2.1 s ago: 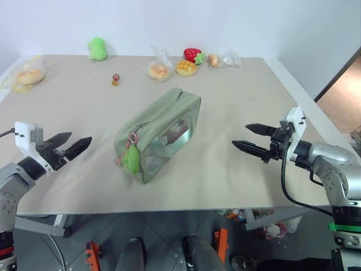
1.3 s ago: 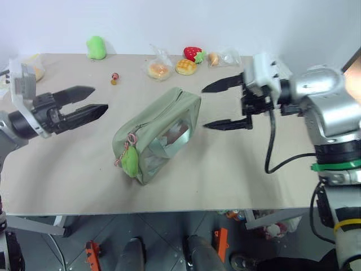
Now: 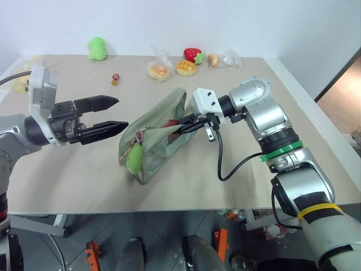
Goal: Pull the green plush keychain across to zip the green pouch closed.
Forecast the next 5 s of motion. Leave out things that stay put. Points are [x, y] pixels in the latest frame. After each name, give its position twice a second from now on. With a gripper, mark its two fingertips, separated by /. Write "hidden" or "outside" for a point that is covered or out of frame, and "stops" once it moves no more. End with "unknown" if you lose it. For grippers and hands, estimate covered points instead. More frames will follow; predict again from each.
green pouch with clear window: [158, 135] [166, 120] [177, 105] [180, 119] [180, 127] stops
green plush keychain: [134, 157] [129, 112] [130, 80] [131, 99] [127, 111] stops
left gripper: [119, 100]/[129, 124] [120, 102]/[130, 124] [114, 102]/[125, 124] [108, 101]/[120, 123] [106, 102]/[119, 123] [103, 104]/[115, 122] [114, 104]/[124, 121] [124, 104]/[135, 121] [112, 106]/[124, 118] [107, 110]/[121, 118] [112, 111]/[123, 116]
right gripper: [175, 124]/[173, 133] [182, 102]/[175, 108] [183, 81]/[178, 90] [175, 95]/[172, 110] [181, 104]/[180, 124] [213, 107]/[210, 126] [224, 109]/[219, 127] [222, 114]/[217, 127] [221, 118]/[216, 123] stops

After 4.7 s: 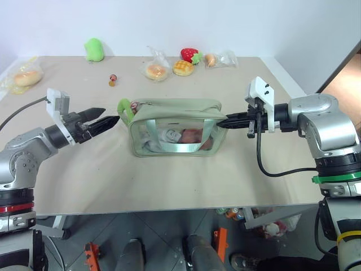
green plush keychain: [126, 111] [127, 111] [127, 111] [134, 102] [154, 91] [170, 99] [172, 103] stops
left gripper: [105, 110]/[120, 117] [117, 111]/[125, 116] [124, 113]/[127, 116] [133, 101]/[134, 103] [152, 82]/[154, 87] [159, 71]/[165, 86] [135, 71]/[148, 95] [119, 102]/[129, 118] [128, 113]/[133, 121] [136, 123]/[137, 124] [137, 123]/[138, 125]
right gripper: [221, 118]/[216, 124] [221, 120]/[216, 125] [221, 120]/[216, 126] [220, 120]/[215, 125] [219, 120]/[214, 126] [219, 120]/[214, 126] [218, 120]/[213, 126] [217, 120]/[212, 125] [217, 119]/[212, 126] [217, 117]/[212, 127] [205, 92]/[199, 118]

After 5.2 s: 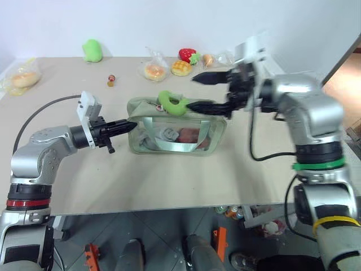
green plush keychain: [173, 104] [175, 103] [175, 104] [175, 101] [174, 98] [174, 97] [175, 93] [232, 96] [254, 97] hidden hidden
right gripper: [191, 79]/[186, 106] [171, 90]/[167, 116] [173, 98]/[169, 116] [174, 102]/[170, 112] [175, 96]/[171, 107] [177, 95]/[173, 106] [179, 95]/[175, 100] [237, 96]/[233, 103] [257, 98]/[253, 102] [240, 123]/[238, 128] [222, 147]/[221, 151]

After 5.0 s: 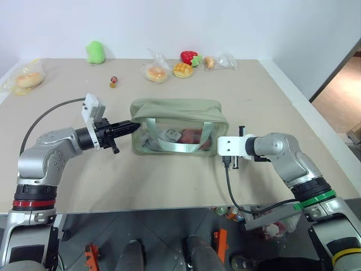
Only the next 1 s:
left gripper: [140, 124]/[141, 125] [122, 122]/[128, 127] [99, 120]/[112, 129]
right gripper: [222, 147]/[221, 151] [234, 136]/[230, 147] [249, 124]/[240, 142]

